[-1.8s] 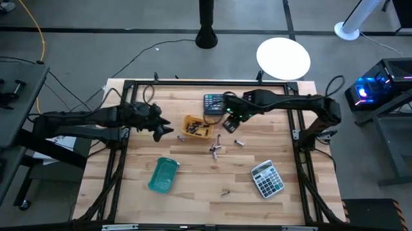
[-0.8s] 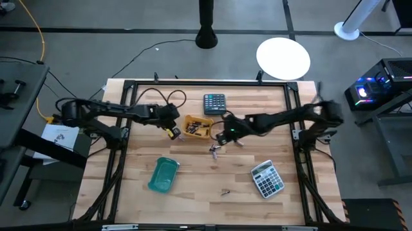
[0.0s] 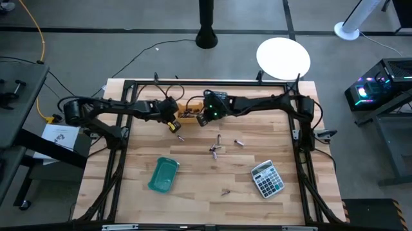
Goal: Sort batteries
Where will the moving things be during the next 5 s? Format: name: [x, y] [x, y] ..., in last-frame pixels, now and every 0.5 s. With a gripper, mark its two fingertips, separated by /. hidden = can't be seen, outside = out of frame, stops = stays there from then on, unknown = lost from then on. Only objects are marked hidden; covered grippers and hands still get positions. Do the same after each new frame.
green tray: [164, 175] [164, 175] [164, 175] [164, 175] [164, 175] [163, 175] [163, 175] [163, 175] [163, 168] [160, 153] [157, 145]
small battery: [177, 163] [177, 163] [177, 163] [177, 163] [177, 163] [177, 163] [178, 160] [179, 158] [180, 155] [182, 151] [183, 150]
robot's left gripper: [175, 119]/[175, 119] [170, 119]/[170, 119] [176, 143]/[176, 143] [182, 137]/[179, 144] [177, 142]/[177, 142] [167, 152]/[167, 152] [166, 165]/[166, 171] [170, 167]/[169, 167] [166, 160]/[166, 160] [158, 140]/[158, 140] [164, 127]/[164, 127]
robot's right gripper: [203, 116]/[203, 116] [204, 121]/[204, 121] [227, 119]/[227, 119] [235, 117]/[235, 117] [235, 119]/[235, 119] [231, 115]/[231, 115] [230, 113]/[230, 113] stops

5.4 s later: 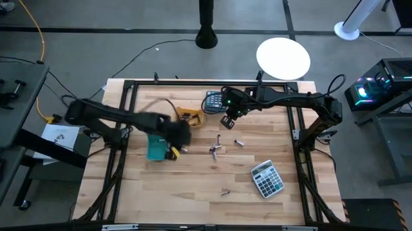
small battery: [183, 150] hidden hidden hidden hidden hidden [162, 151] stops
small battery: [219, 139] [219, 139] [219, 139] [219, 139] [219, 139] hidden hidden hidden hidden [151, 146] [153, 151]
robot's left gripper: [186, 144]/[185, 148] [184, 146]/[182, 155] [189, 143]/[189, 144] [153, 142]/[153, 143] [156, 140]/[162, 147] [161, 137]/[167, 143] [165, 136]/[170, 143] [166, 104]/[171, 112] [158, 91]/[163, 97] stops
robot's right gripper: [228, 114]/[228, 114] [227, 114]/[227, 114] [226, 113]/[226, 113] [225, 112]/[225, 112] [222, 126]/[222, 126] [219, 139]/[223, 137] [216, 141]/[222, 140] [197, 133]/[198, 133] [164, 138]/[165, 137] [165, 138]/[168, 134] [215, 139]/[217, 133]

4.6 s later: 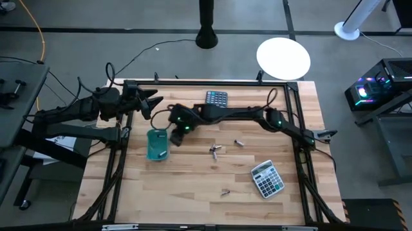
green tray: [157, 144] [157, 144] [157, 144] [157, 144] [163, 144] [179, 143] [200, 145] stops
small battery: [161, 136] [161, 136] [161, 136] [161, 136] [161, 136] hidden hidden hidden [205, 138] stops
small battery: [163, 153] [163, 154] [163, 154] [163, 154] [163, 154] hidden hidden [198, 157] stops
small battery: [151, 146] [154, 153] [155, 150] [155, 150] [155, 150] hidden hidden [196, 147] stops
small battery: [239, 142] [239, 142] hidden hidden hidden hidden hidden hidden [205, 141] stops
robot's left gripper: [157, 90]/[163, 96] [157, 90]/[163, 96] [156, 90]/[162, 96] [147, 130]/[155, 133] [160, 146]/[160, 146] [187, 146]/[187, 146] [209, 139]/[209, 139] [171, 99]/[171, 99] [165, 95]/[165, 95] [170, 101]/[170, 101] [170, 102]/[170, 102]
robot's right gripper: [171, 137]/[173, 133] [224, 141]/[226, 135] [239, 145]/[241, 140] [237, 144]/[237, 144] [224, 139]/[225, 138] [224, 134]/[224, 133] [228, 132]/[228, 131] [206, 140]/[206, 138] [221, 146]/[222, 141] [220, 148]/[219, 142] [222, 149]/[221, 148]

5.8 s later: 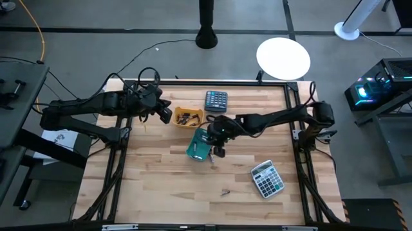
small battery: [205, 138] [205, 138] [200, 137] [196, 137] stops
small battery: [195, 147] [194, 147] [191, 152] stops
small battery: [205, 141] [205, 141] [200, 140] [196, 139] stops
small battery: [211, 150] [211, 150] [211, 150] [211, 150] [211, 150] hidden hidden [192, 154] stops
robot's left gripper: [170, 102]/[170, 102] [170, 104]/[170, 104] [171, 126]/[171, 126] [170, 128]/[170, 128] [170, 131]/[170, 131] [170, 131]/[170, 131] [170, 129]/[170, 129] [170, 129]/[170, 129] [170, 128]/[170, 128] [173, 127]/[173, 127] [172, 125]/[173, 125]
robot's right gripper: [207, 143]/[207, 141] [224, 145]/[224, 140] [215, 141]/[215, 140] [210, 142]/[210, 141] [215, 148]/[212, 141] [217, 148]/[217, 148] [209, 138]/[209, 138] [202, 145]/[202, 139] [209, 155]/[213, 149] [210, 157]/[216, 153] [220, 139]/[221, 138]

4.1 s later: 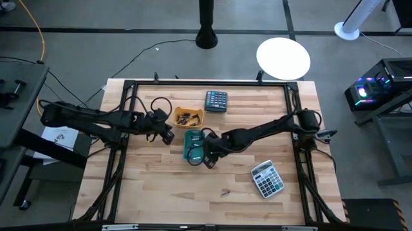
green tray: [194, 146] [194, 146] [194, 146] [194, 146] [194, 146] [194, 146] [194, 146] [194, 146] [196, 145] [204, 144] [212, 143]
small battery: [196, 137] [196, 137] hidden hidden hidden [196, 137] [196, 137] [196, 137] [198, 137] [208, 137] [218, 137]
small battery: [196, 158] [196, 158] [196, 158] [196, 158] [196, 158] [196, 158] [196, 158] [196, 158] [197, 157] [202, 156] [208, 154]
small battery: [189, 153] [189, 153] [189, 153] [189, 153] [189, 153] [189, 153] [189, 153] [189, 153] [190, 152] [197, 149] [205, 146]
small battery: [196, 139] [196, 139] hidden hidden hidden [196, 139] [196, 139] [196, 139] [198, 139] [207, 139] [217, 139]
small battery: [196, 146] [196, 146] hidden hidden hidden [197, 149] [196, 151] [196, 151] [198, 150] [205, 148] [212, 145]
small battery: [191, 153] [191, 153] [191, 153] [191, 153] [191, 153] [191, 153] [191, 153] [191, 153] [192, 153] [199, 150] [206, 147]
small battery: hidden hidden hidden hidden hidden [196, 142] [196, 142] [196, 142] [198, 142] [207, 142] [216, 142]
robot's left gripper: [171, 127]/[171, 127] [173, 127]/[173, 127] [172, 123]/[172, 123] [173, 118]/[173, 118] [173, 117]/[173, 117] [174, 120]/[174, 120] [174, 121]/[174, 121] [176, 120]/[176, 120] [175, 123]/[175, 123] [175, 149]/[175, 149] [197, 143]/[197, 143]
robot's right gripper: [209, 156]/[214, 151] [212, 157]/[217, 153] [214, 134]/[215, 134] [197, 143]/[200, 139] [235, 173]/[233, 164] [229, 196]/[226, 187] [227, 186]/[227, 184] [217, 138]/[217, 138] [200, 141]/[201, 136] [220, 129]/[222, 122] [238, 107]/[241, 102]

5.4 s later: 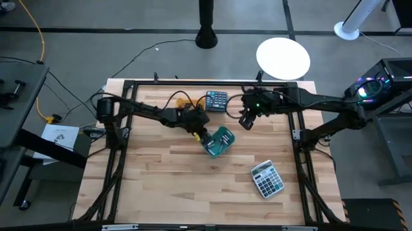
yellow tray: [190, 108] [190, 108] [190, 108] [190, 114] [188, 132] [187, 138] [187, 138] [193, 139] stops
small battery: [226, 137] [225, 137] [225, 137] [225, 137] [225, 137] [225, 137] [223, 136] [219, 133] stops
small battery: [225, 139] [224, 139] [224, 139] [224, 139] [224, 139] [224, 139] [222, 138] [219, 135] [218, 132] stops
robot's left gripper: [209, 136]/[209, 136] [191, 111]/[191, 111] [188, 111]/[188, 111] [184, 124]/[184, 124] [186, 146]/[186, 146] [176, 121]/[176, 121] [174, 134]/[174, 134] [189, 133]/[189, 133] [189, 132]/[189, 132] [182, 127]/[182, 127] [178, 130]/[178, 130]
robot's right gripper: [240, 111]/[244, 106] [233, 139]/[236, 135] [228, 140]/[230, 136] [227, 140]/[230, 136] [229, 143]/[232, 140] [240, 154]/[243, 150] [233, 149]/[237, 145] [227, 137]/[230, 134] [225, 131]/[228, 127] [233, 131]/[235, 126] [237, 125]/[241, 122]

